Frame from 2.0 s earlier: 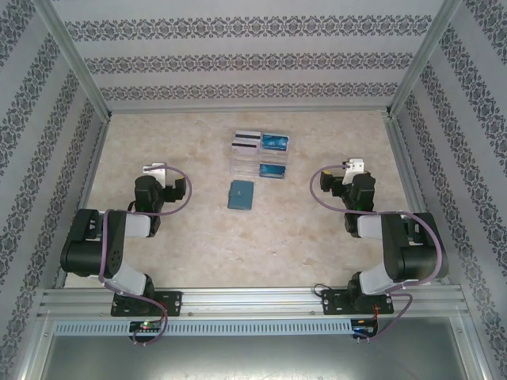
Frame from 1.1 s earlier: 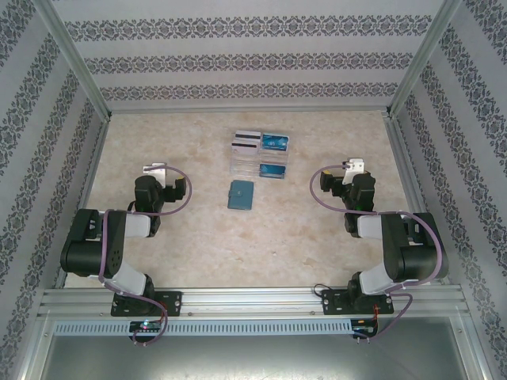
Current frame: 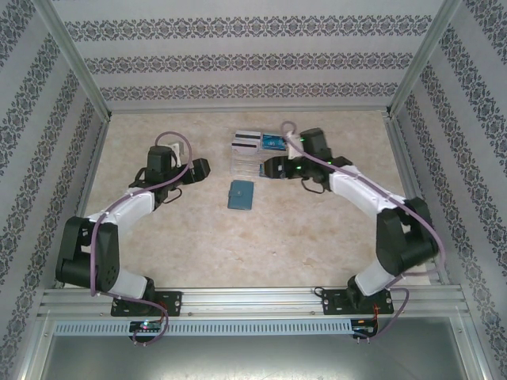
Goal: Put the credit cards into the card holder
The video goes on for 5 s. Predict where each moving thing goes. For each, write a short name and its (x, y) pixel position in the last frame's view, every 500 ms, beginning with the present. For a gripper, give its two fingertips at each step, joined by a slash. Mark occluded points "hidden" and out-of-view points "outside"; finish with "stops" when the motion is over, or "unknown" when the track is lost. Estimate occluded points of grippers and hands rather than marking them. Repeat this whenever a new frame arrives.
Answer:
robot's left gripper: (184, 170)/(206, 165) (186, 187)/(205, 175) (184, 185)/(202, 173) (183, 185)/(201, 172) (184, 184)/(202, 172) (193, 178)/(207, 168) (209, 180)/(219, 173) (217, 187)/(230, 186) (219, 185)/(235, 189) (230, 182)/(233, 183) (235, 187)/(236, 187)
robot's right gripper: (266, 168)/(281, 167) (234, 188)/(245, 182) (239, 199)/(248, 190) (235, 199)/(242, 190) (240, 194)/(241, 193) (245, 181)/(246, 180) (246, 180)/(248, 178) (241, 176)/(244, 175) (239, 173)/(241, 173) (237, 174)/(241, 173) (253, 173)/(265, 171)

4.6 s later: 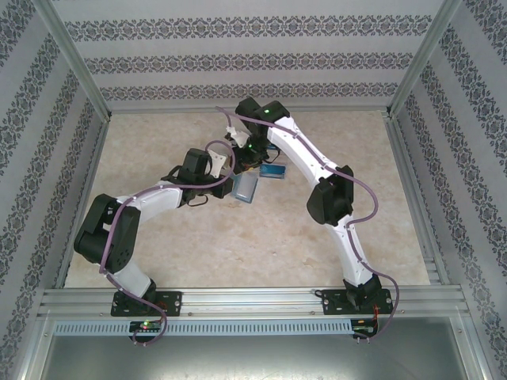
teal card holder wallet: (242, 186) (248, 196) (252, 206) (253, 212) (252, 215) (255, 218) (265, 218) (269, 214) (268, 204) stops
robot's left gripper: (231, 184)/(233, 184) (237, 188)/(237, 188) (243, 200)/(243, 200) (244, 203)/(244, 204) (241, 204)/(242, 205) (243, 191)/(248, 194) (238, 190)/(245, 190) (235, 186)/(243, 185) (235, 187)/(242, 186) (243, 183)/(250, 183) (263, 187)/(266, 187)
robot's right gripper: (237, 174)/(242, 172) (259, 173)/(272, 171) (260, 184)/(274, 180) (250, 190)/(258, 185) (252, 191)/(254, 189) (258, 198)/(259, 198) (287, 208)/(287, 208) (294, 211)/(294, 212) (289, 202)/(295, 207) (307, 181)/(315, 188) (269, 193)/(273, 195)

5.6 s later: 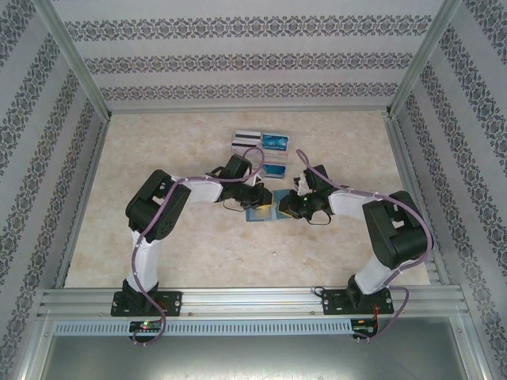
teal card holder wallet: (269, 205) (262, 206) (260, 205) stops
robot's left gripper: (272, 205)/(273, 204) (262, 205)/(264, 204) (253, 202)/(258, 201) (248, 203)/(251, 202) (241, 201)/(246, 201) (219, 192)/(227, 190) (211, 196)/(219, 193) (212, 195)/(220, 193) (214, 197)/(221, 194) (224, 194)/(230, 192) (234, 198)/(243, 198)
robot's right gripper: (279, 210)/(281, 211) (279, 211)/(281, 212) (277, 210)/(280, 211) (277, 210)/(280, 211) (275, 210)/(279, 212) (249, 203)/(262, 201) (242, 210)/(257, 205) (245, 211)/(256, 206) (251, 208)/(256, 207) (255, 204)/(261, 204) (257, 205)/(263, 205)

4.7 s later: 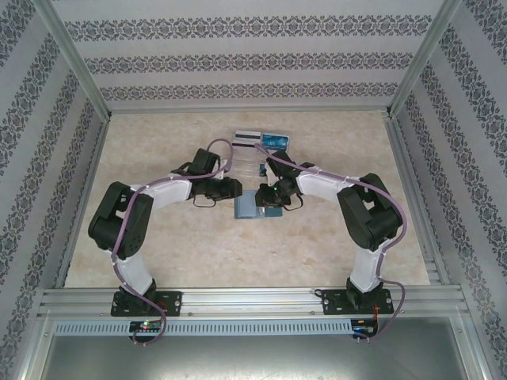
robot's left gripper: (234, 194)/(242, 193) (236, 202)/(246, 203) (235, 204)/(245, 205) (235, 203)/(245, 204) (238, 191)/(249, 192) (239, 186)/(250, 188) (226, 180)/(237, 179) (220, 174)/(231, 172) stops
robot's right gripper: (258, 205)/(263, 205) (259, 205)/(265, 206) (266, 201)/(278, 202) (275, 203)/(288, 204) (273, 201)/(285, 202) (274, 193)/(286, 194) (284, 171)/(298, 172) (283, 143)/(302, 138) (278, 141)/(296, 134) stops

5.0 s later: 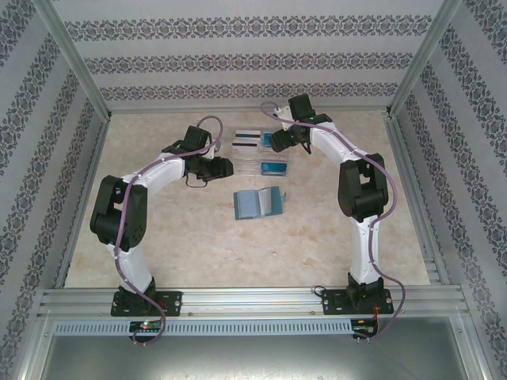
robot's left gripper: (221, 175)/(231, 173) (222, 175)/(232, 173) (222, 175)/(232, 173) (223, 175)/(233, 173) (223, 176)/(233, 173) (223, 176)/(233, 173) (223, 176)/(233, 173) (223, 176)/(234, 173) (224, 173)/(235, 171) (226, 172)/(236, 169) (223, 153)/(233, 149)
robot's right gripper: (276, 143)/(293, 135) (276, 140)/(292, 133) (275, 138)/(291, 130) (273, 143)/(289, 135) (275, 141)/(289, 134) (276, 137)/(287, 131) (278, 135)/(286, 131) (281, 133)/(288, 130) (278, 135)/(294, 129) (273, 133)/(287, 122) (273, 136)/(286, 125)

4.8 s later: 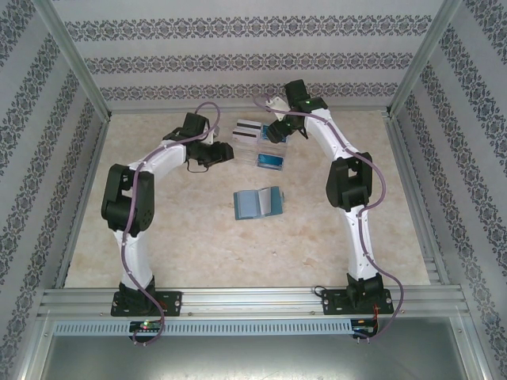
robot's right gripper: (272, 136)/(286, 125) (273, 136)/(286, 125) (273, 133)/(287, 122) (272, 138)/(286, 127) (273, 136)/(286, 126) (272, 132)/(285, 124) (273, 131)/(284, 124) (274, 126)/(285, 120) (275, 125)/(283, 121) (275, 120)/(283, 117) (271, 118)/(285, 111)

